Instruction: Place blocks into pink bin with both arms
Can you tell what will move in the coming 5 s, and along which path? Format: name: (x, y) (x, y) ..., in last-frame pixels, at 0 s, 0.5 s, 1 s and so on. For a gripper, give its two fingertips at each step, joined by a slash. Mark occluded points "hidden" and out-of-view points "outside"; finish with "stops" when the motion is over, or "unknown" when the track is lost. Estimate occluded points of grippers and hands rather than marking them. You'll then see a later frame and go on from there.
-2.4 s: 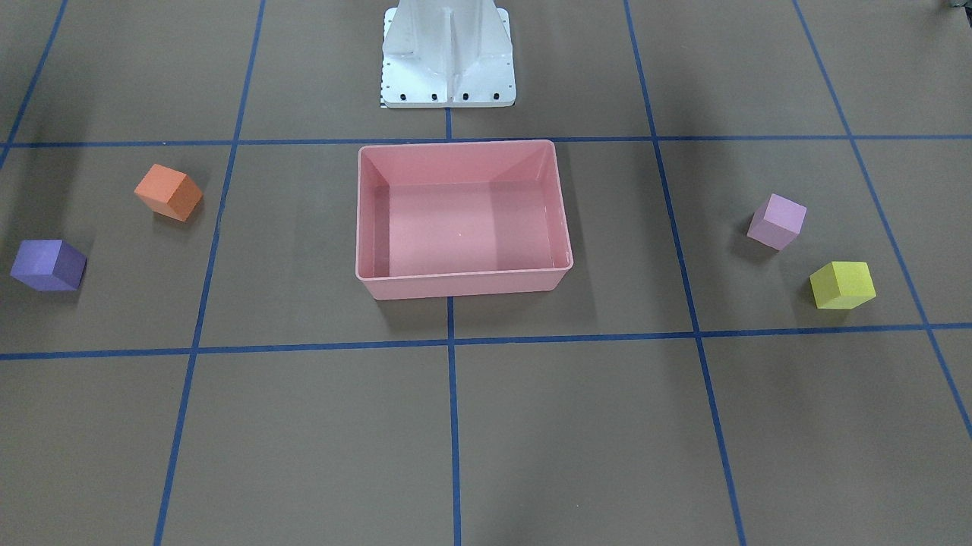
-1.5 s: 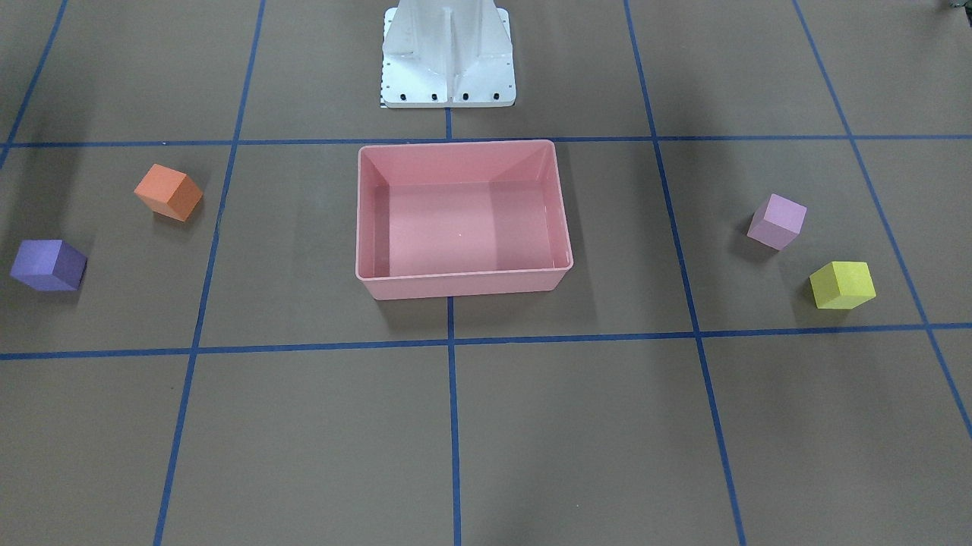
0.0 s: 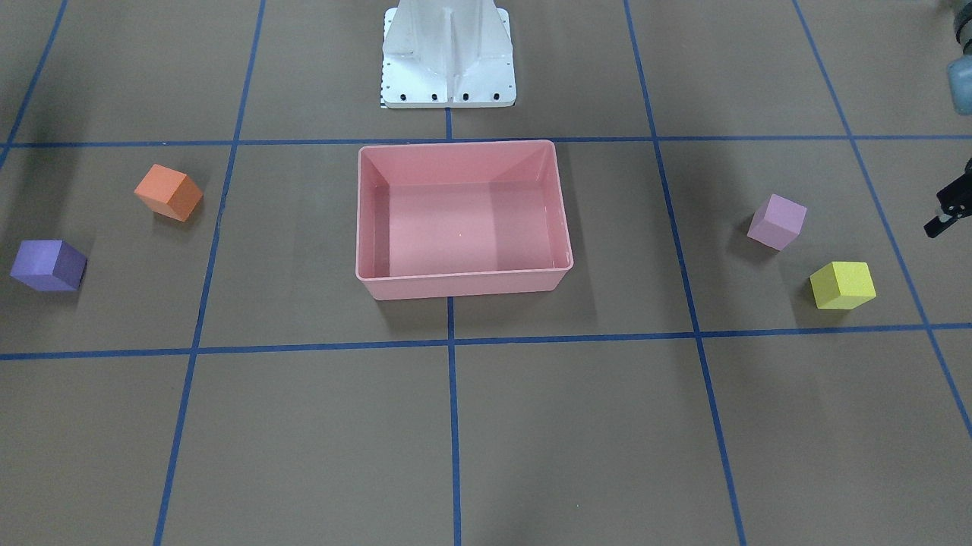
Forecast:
yellow block: (843, 285) (843, 285) (843, 285) (843, 285) (840, 287) (816, 288) (670, 259) (563, 241) (496, 235) (486, 234) (486, 234)
robot's left gripper: outside/(927, 236) (900, 278)/(847, 269) (882, 284)/(830, 277) (869, 290)/(819, 283) (853, 292)/(820, 286) (831, 293)/(794, 288) (697, 266)/(659, 262) (548, 219)/(510, 218) (539, 184)/(481, 178) (701, 191)/(632, 180) (767, 200)/(693, 188)
robot's right gripper: outside outside outside outside outside outside outside outside outside (36, 186)/outside (148, 193)/(93, 181)

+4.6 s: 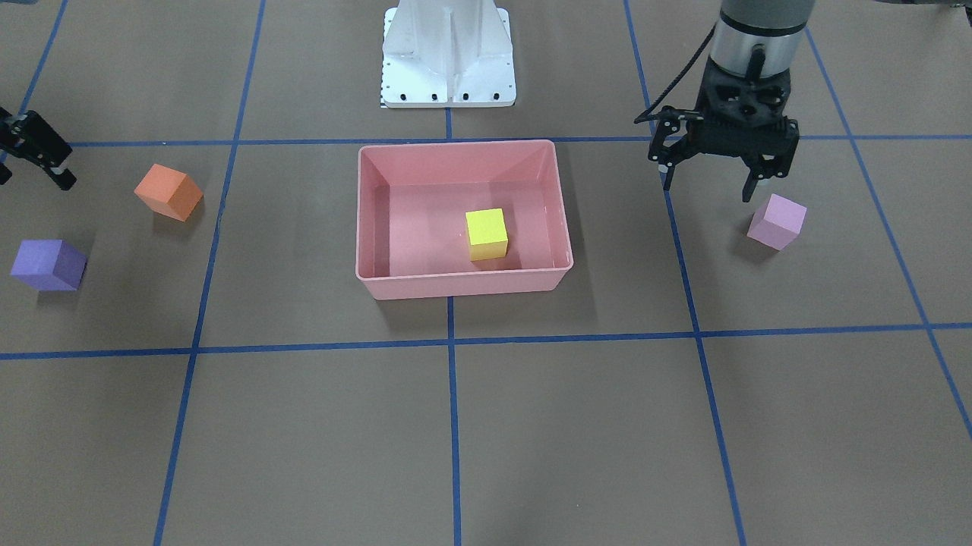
orange block: (169, 193) (169, 193) (169, 193) (169, 193) (176, 193) (188, 193) (231, 195) (318, 207) (385, 240) (415, 257) (415, 262)
robot's left gripper: (738, 198)/(667, 186) (768, 200)/(694, 188) (766, 199)/(692, 187) (764, 199)/(691, 187) (763, 199)/(690, 187) (764, 199)/(690, 187) (774, 204)/(701, 191) (831, 209)/(762, 190) (855, 228)/(795, 206) (865, 221)/(809, 201) (852, 225)/(800, 206)
robot's right gripper: (70, 187)/(10, 182) (163, 192)/(108, 179) (174, 190)/(124, 179) (181, 202)/(133, 192) (186, 202)/(138, 193) (189, 202)/(156, 197) (246, 214)/(211, 208) (342, 210)/(302, 202) (415, 204)/(368, 198) (415, 195)/(350, 196) (322, 214)/(248, 221)

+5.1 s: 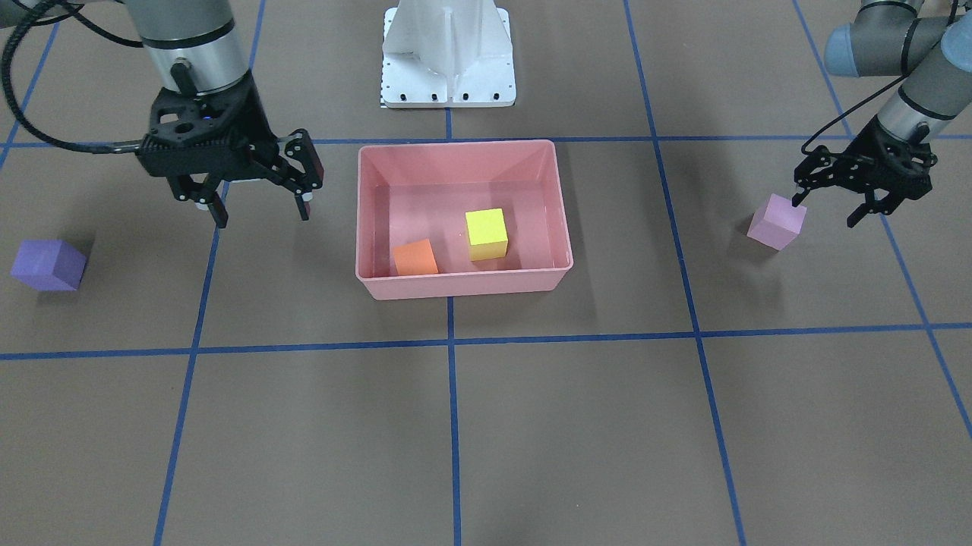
light pink block: (776, 221) (776, 221) (776, 221) (774, 221) (763, 221) (742, 216) (685, 196) (575, 160) (493, 165) (428, 191) (410, 199)
robot's left gripper: (847, 225)/(796, 206) (820, 224)/(771, 203) (809, 225)/(761, 206) (800, 225)/(753, 206) (786, 224)/(750, 208) (761, 219)/(733, 205) (704, 194)/(670, 182) (589, 156)/(552, 146) (486, 141)/(449, 135) (460, 138)/(404, 130) (565, 149)/(503, 135)
robot's right gripper: (307, 217)/(231, 224) (211, 227)/(130, 240) (172, 232)/(89, 246) (141, 234)/(60, 250) (113, 234)/(30, 251) (48, 227)/outside outside outside outside outside (51, 247)/outside

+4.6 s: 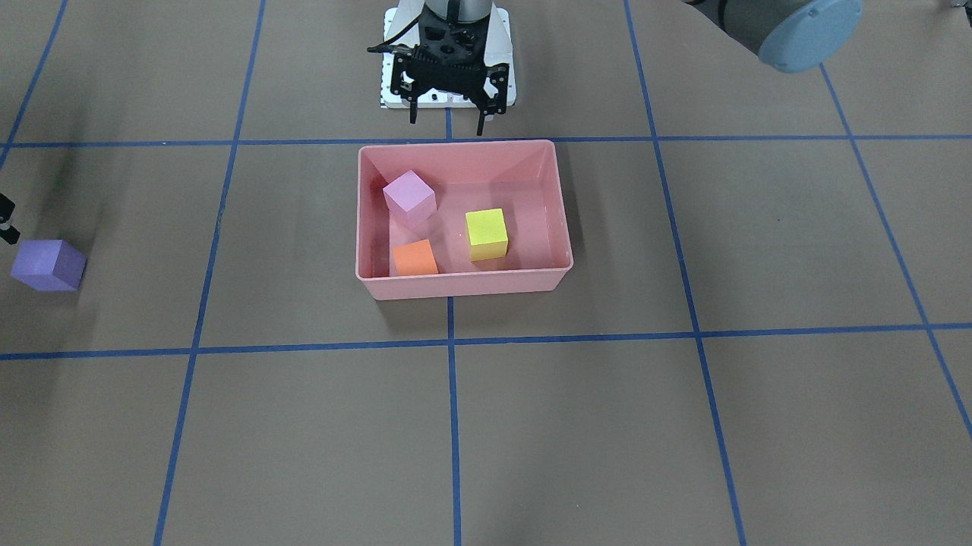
purple block: (49, 265) (49, 265) (49, 265) (49, 265) (94, 266) (143, 267) (193, 268) (288, 241) (386, 212) (432, 214) (446, 211)
robot's left gripper: (478, 133)/(418, 122) (579, 153)/(518, 140) (588, 156)/(527, 142) (589, 158)/(528, 144) (598, 163)/(536, 148) (709, 195)/(642, 179) (857, 214)/(785, 202) (933, 222)/(863, 209) stops
robot's right gripper: (13, 242)/outside (55, 251)/outside (65, 261)/(10, 269) (77, 264)/(23, 271) (78, 271)/(40, 276) (120, 282)/(80, 287) (207, 276)/(166, 278) (331, 249)/(290, 248) (411, 217)/(372, 215) (435, 205)/(383, 202) (402, 216)/(339, 214)

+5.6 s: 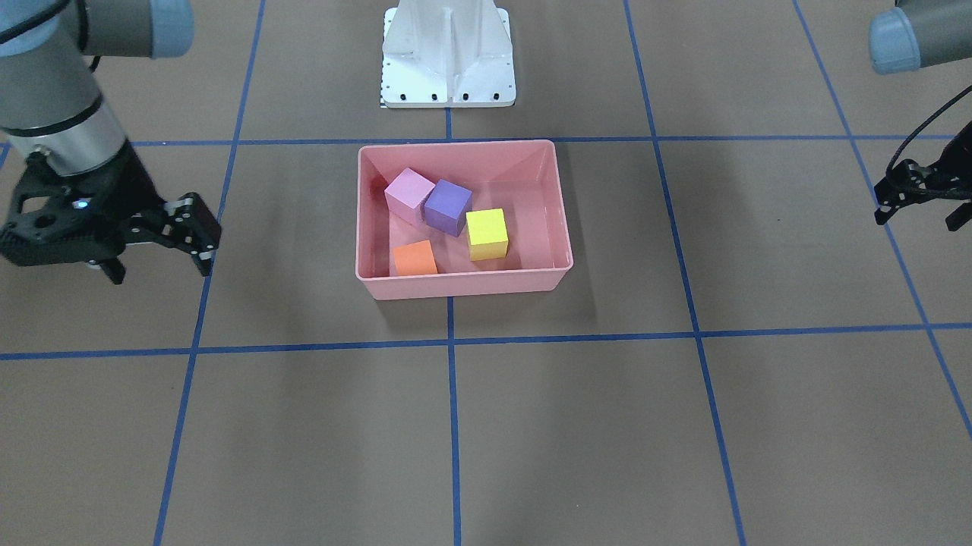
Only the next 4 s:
robot's left gripper: (948, 226)/(881, 220) outside/(927, 189) outside/(964, 168) outside/(970, 157) outside stops
robot's right gripper: (200, 272)/(119, 280) (3, 283)/outside outside outside outside outside stops

